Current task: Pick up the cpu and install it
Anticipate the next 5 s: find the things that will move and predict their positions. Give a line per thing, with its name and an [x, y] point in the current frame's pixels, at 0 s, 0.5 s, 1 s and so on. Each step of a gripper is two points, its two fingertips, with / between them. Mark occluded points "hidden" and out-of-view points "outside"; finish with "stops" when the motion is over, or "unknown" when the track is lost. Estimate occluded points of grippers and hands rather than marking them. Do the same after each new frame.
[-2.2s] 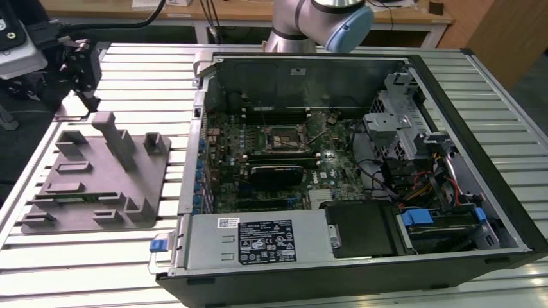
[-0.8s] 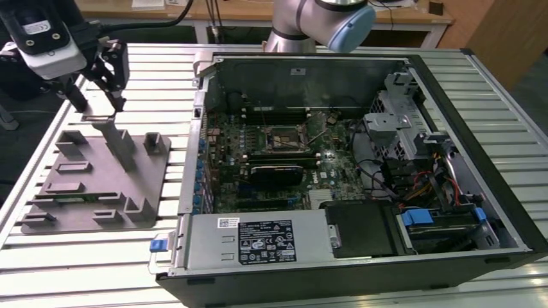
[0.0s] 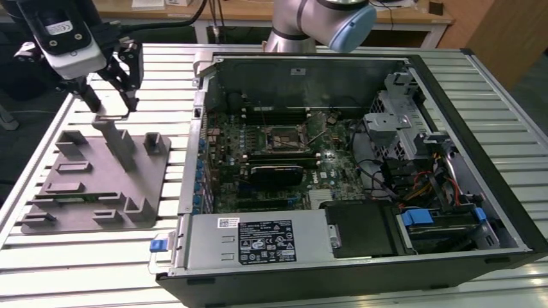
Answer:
silver square CPU: [113, 104] [114, 103] [115, 102] [116, 101] [117, 99] [124, 99] [133, 99] [144, 99] [154, 99] [164, 99] [175, 99]
gripper: [135, 111]/[104, 113] [140, 111]/[109, 113] [140, 110]/[109, 111] [138, 105]/[106, 106] [139, 105]/[107, 106] [145, 105]/[114, 106] [154, 104]/[123, 106] [163, 104]/[132, 105] [173, 104]/[142, 105] [184, 104]/[153, 105] [195, 104]/[164, 105]

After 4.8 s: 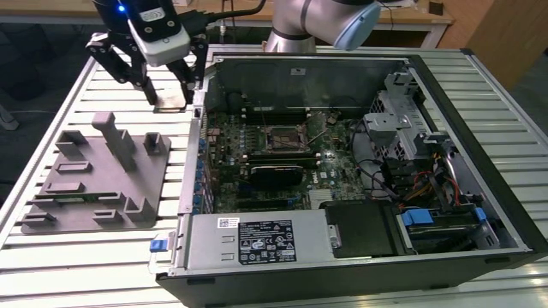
silver square CPU: [170, 99] [182, 99] [193, 99] [205, 99] [217, 99] [230, 99] [241, 99] [252, 99] [263, 99] [274, 99] [278, 100]
gripper: [190, 104]/[160, 105] [201, 104]/[171, 105] [212, 103]/[182, 105] [224, 103]/[194, 105] [235, 103]/[205, 104] [247, 103]/[217, 104] [258, 103]/[228, 104] [268, 103]/[239, 104] [278, 102]/[249, 104] [287, 102]/[259, 104] [295, 102]/[267, 103]

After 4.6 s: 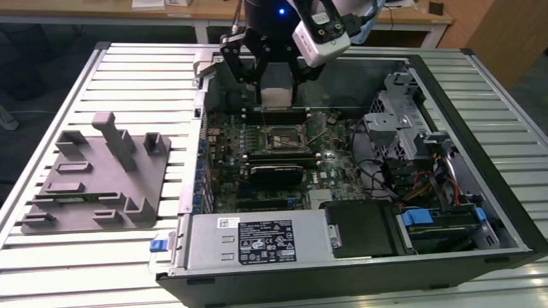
silver square CPU: [277, 99] [279, 101] [280, 102] [282, 103] [284, 105] [286, 107] [286, 108] [287, 109] stops
gripper: [289, 102]/[260, 103] [296, 102]/[268, 103] [297, 102]/[268, 103] [297, 104]/[269, 105] [299, 107]/[270, 109] [299, 110]/[272, 111] [300, 111]/[272, 112] [300, 112]/[273, 113] stops

